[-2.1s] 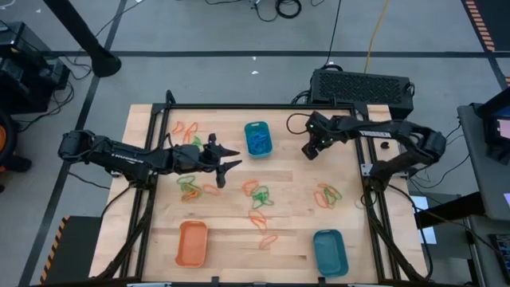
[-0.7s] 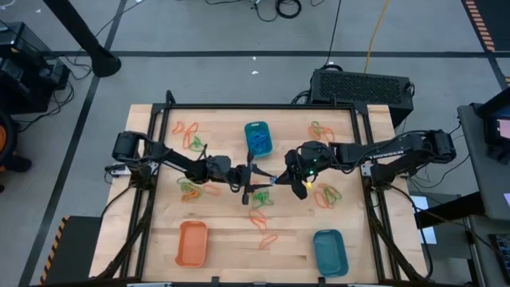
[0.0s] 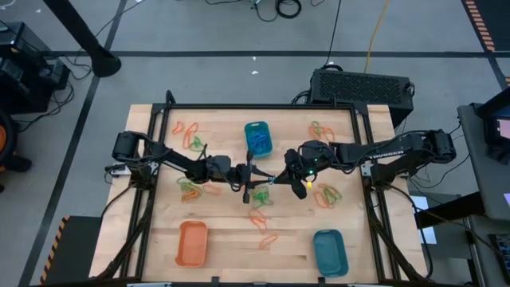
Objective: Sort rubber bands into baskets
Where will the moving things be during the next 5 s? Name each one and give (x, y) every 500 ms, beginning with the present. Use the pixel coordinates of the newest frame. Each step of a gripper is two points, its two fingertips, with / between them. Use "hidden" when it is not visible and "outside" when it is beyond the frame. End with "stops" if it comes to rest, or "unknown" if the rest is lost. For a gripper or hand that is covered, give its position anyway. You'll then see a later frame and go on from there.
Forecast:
blue rubber band: (271, 180) (269, 177) (260, 140) stops
robot's left gripper: (273, 177)/(273, 180) (273, 173)/(273, 173) (260, 133)/(260, 133) (258, 131)/(258, 131) (257, 130)/(260, 134) (254, 128)/(257, 133) (232, 168)/(233, 175) (219, 181)/(219, 188) (217, 187)/(217, 193) (218, 189)/(219, 196) (218, 187)/(218, 187)
robot's right gripper: (274, 182)/(274, 182) (275, 180)/(274, 174) (286, 172)/(288, 162) (292, 169)/(294, 159) (292, 169)/(294, 159) (292, 171)/(294, 161) (290, 174)/(292, 164) stops

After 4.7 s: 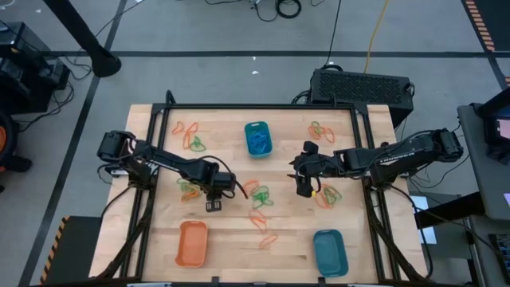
robot's left gripper: (218, 190)/(218, 195) (222, 180)/(222, 180) (215, 199)/(215, 199) (202, 226)/(202, 226) (200, 246)/(200, 246) (196, 238)/(196, 242) (204, 224)/(205, 231) (245, 203)/(244, 211) (263, 210)/(261, 217) stops
robot's right gripper: (288, 175)/(289, 164) (287, 174)/(289, 164) (288, 175)/(290, 165) (287, 187)/(288, 177) (289, 200)/(290, 189) stops

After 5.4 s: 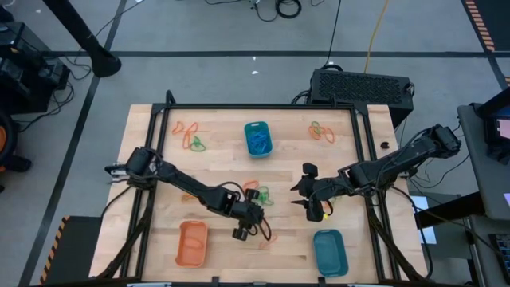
orange rubber band: (259, 224) (259, 224) (259, 224) (251, 219) hidden hidden hidden hidden hidden hidden (193, 228)
robot's left gripper: (260, 214)/(258, 221) (259, 215)/(257, 222) (258, 218)/(258, 219) (257, 215)/(257, 215) (220, 221)/(219, 221) (198, 231)/(198, 231) (189, 230)/(189, 231) (192, 225)/(193, 230) (207, 190)/(209, 196) (241, 159)/(241, 165) (200, 139)/(202, 144)
robot's right gripper: (292, 202)/(291, 191) (292, 202)/(291, 191) (292, 202)/(291, 191) (291, 202)/(291, 191) (291, 202)/(291, 191) (290, 202)/(289, 191) (289, 202)/(289, 191) (289, 202)/(289, 191) (288, 201)/(287, 190) (295, 188)/(296, 177) (296, 182)/(297, 172)

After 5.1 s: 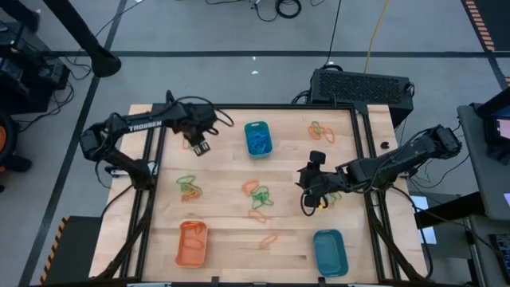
robot's left gripper: (195, 137)/(197, 141) (181, 138)/(184, 141) (187, 129)/(190, 131) (192, 130)/(195, 133) (192, 134)/(195, 136) (192, 130)/(192, 130) (190, 130)/(193, 132) (192, 129)/(198, 134) (193, 131)/(197, 134) (195, 130)/(195, 130) (193, 129)/(194, 129)

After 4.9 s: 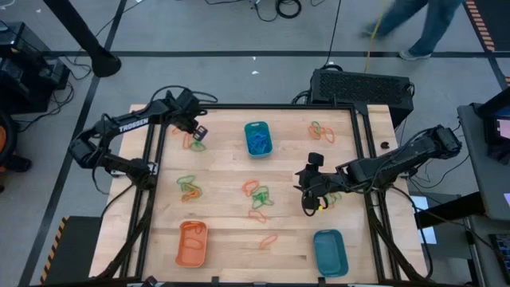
orange rubber band: (191, 131) (191, 131) (191, 131) (191, 131) (192, 154) (192, 177) (193, 201) (192, 230) (192, 245) (192, 248) (192, 249)
robot's left gripper: (195, 128)/(196, 128) (192, 133)/(196, 137) (191, 132)/(197, 137) (194, 135)/(195, 136) (195, 131)/(195, 131) (203, 171)/(203, 171) (191, 210)/(191, 210) (191, 239)/(191, 239) (189, 240)/(189, 242) (189, 235)/(189, 241) (192, 204)/(193, 210)
robot's right gripper: (294, 185)/(295, 175) (293, 185)/(295, 175) (293, 185)/(295, 175) (293, 186)/(295, 175) (293, 186)/(294, 175) (292, 186)/(293, 175) (288, 186)/(290, 175) (284, 187)/(286, 177) stops

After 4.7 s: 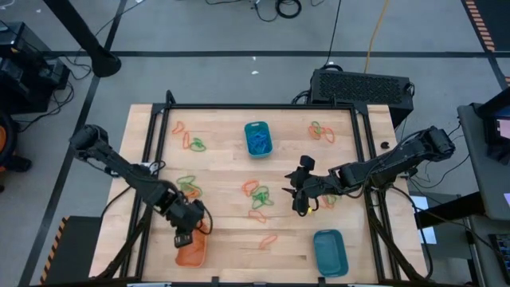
orange rubber band: (190, 196) hidden hidden hidden hidden hidden hidden hidden hidden hidden (191, 234)
robot's left gripper: (191, 229)/(192, 235) (185, 190)/(186, 196) (188, 185)/(188, 191) (189, 191)/(190, 196) (186, 191)/(186, 196) (187, 193)/(187, 195) (187, 192)/(187, 193) (193, 191)/(193, 191) (195, 217)/(195, 217) (192, 237)/(192, 237) (191, 234)/(191, 237)

